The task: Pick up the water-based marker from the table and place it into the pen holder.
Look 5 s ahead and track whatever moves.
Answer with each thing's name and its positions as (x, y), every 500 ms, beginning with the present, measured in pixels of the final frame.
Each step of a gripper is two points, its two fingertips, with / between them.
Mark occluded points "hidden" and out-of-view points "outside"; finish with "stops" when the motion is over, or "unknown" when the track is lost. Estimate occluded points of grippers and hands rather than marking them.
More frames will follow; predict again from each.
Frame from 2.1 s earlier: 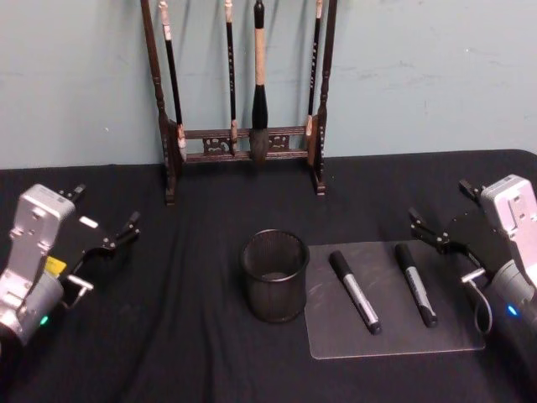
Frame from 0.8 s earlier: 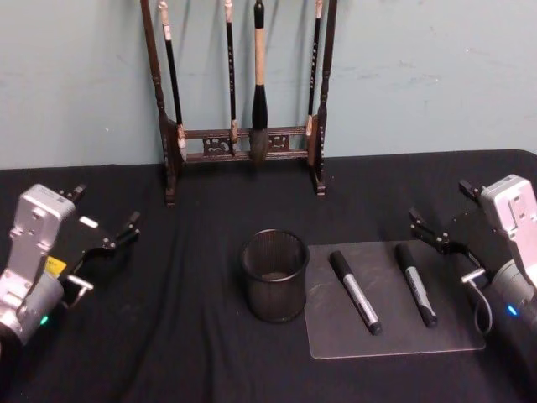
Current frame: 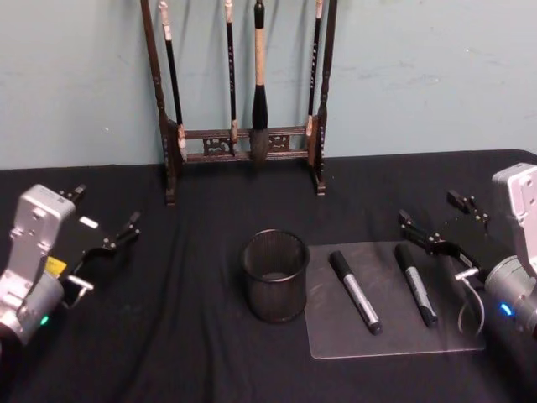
robot's right gripper: (404, 217)/(451, 197) (400, 232)/(445, 213) (392, 253)/(434, 234) (386, 265)/(427, 246) (384, 271)/(424, 252) (383, 275)/(423, 255) (383, 277)/(423, 257) (386, 275)/(418, 258) (396, 270)/(409, 263) stops

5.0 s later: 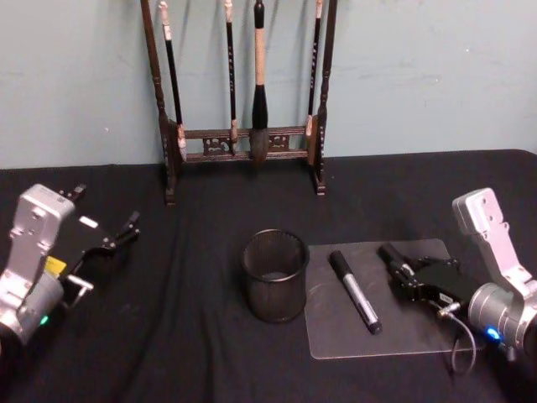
black and silver marker: (415, 277) (409, 257) (408, 242) (410, 231) (397, 224) (372, 220) (335, 211) (306, 204) (282, 200) (264, 197) (259, 198)
robot's right gripper: (397, 266)/(407, 261) (391, 244)/(401, 239) (388, 229)/(398, 224) (391, 215)/(401, 209) (387, 208)/(397, 202) (354, 205)/(363, 197) (310, 198)/(319, 190) (283, 191)/(292, 182) (257, 187)/(266, 178) (243, 188)/(251, 178) (238, 190)/(246, 181)

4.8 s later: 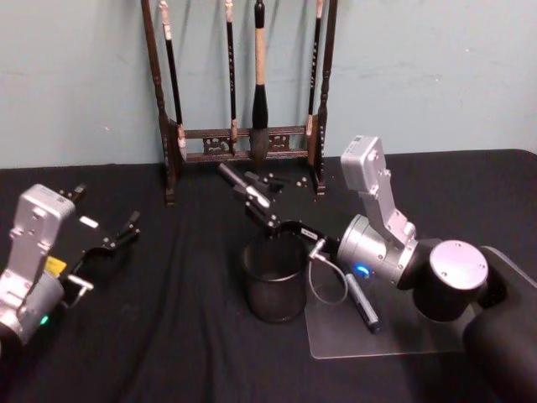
black and silver marker: (260, 198) (258, 199) (275, 277) (279, 276) stops
robot's right gripper: (239, 190)/(247, 180) (238, 190)/(247, 181) (230, 198)/(253, 171) (226, 204)/(259, 166) (242, 200)/(277, 163) (269, 193)/(306, 160) (299, 196)/(340, 166) (328, 214)/(373, 185) (337, 226)/(382, 199) (336, 251)/(380, 226) (327, 267)/(368, 243)

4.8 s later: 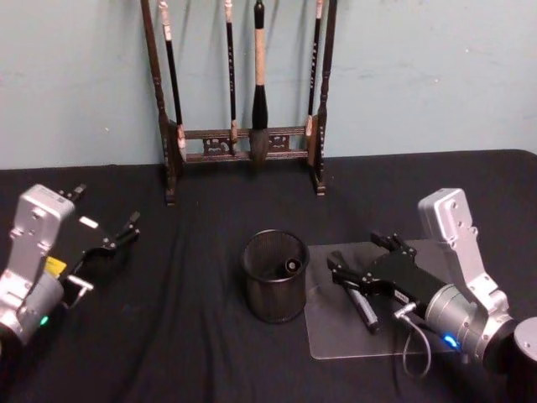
black and silver marker: (355, 291) (355, 291) (355, 291) (355, 291) (355, 291) (355, 291) (355, 291) (356, 289) (355, 284) (358, 265) (358, 250)
robot's right gripper: (332, 261)/(373, 237) (324, 274)/(365, 250) (325, 280)/(365, 258) (326, 286)/(365, 263) (325, 290)/(365, 266) (326, 290)/(364, 266) (333, 284)/(356, 270) (341, 280)/(350, 275) (340, 277)/(349, 271) (344, 256)/(353, 251) (345, 238)/(354, 234)

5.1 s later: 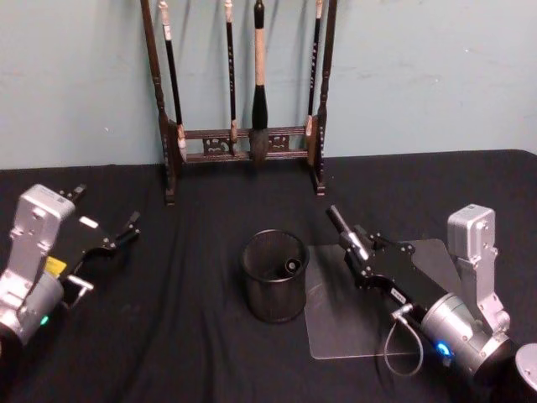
black and silver marker: (358, 247) (360, 238) (347, 229) (331, 218) (312, 208) (289, 201) (271, 200) (264, 213) (264, 235) (264, 257) (264, 261)
robot's right gripper: (345, 236)/(354, 232) (346, 228)/(355, 222) (340, 218)/(349, 213) (321, 205)/(331, 199) (297, 197)/(306, 190) (271, 190)/(279, 183) (254, 191)/(262, 184) (245, 193)/(253, 186) (241, 196)/(256, 182) (233, 203)/(265, 174) (233, 205)/(269, 172)

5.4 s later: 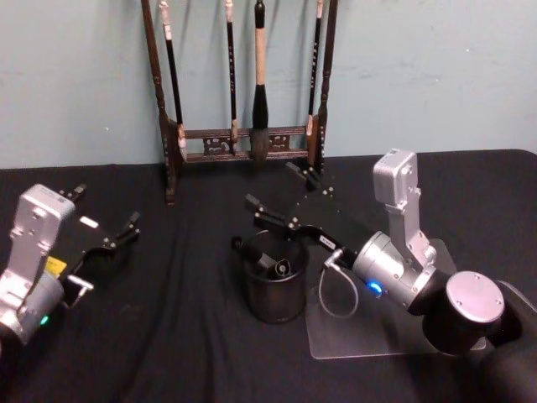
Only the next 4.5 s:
robot's right gripper: (251, 199)/(289, 169) (284, 199)/(325, 171) (315, 219)/(358, 193) (335, 237)/(379, 214) (342, 249)/(386, 227) stops

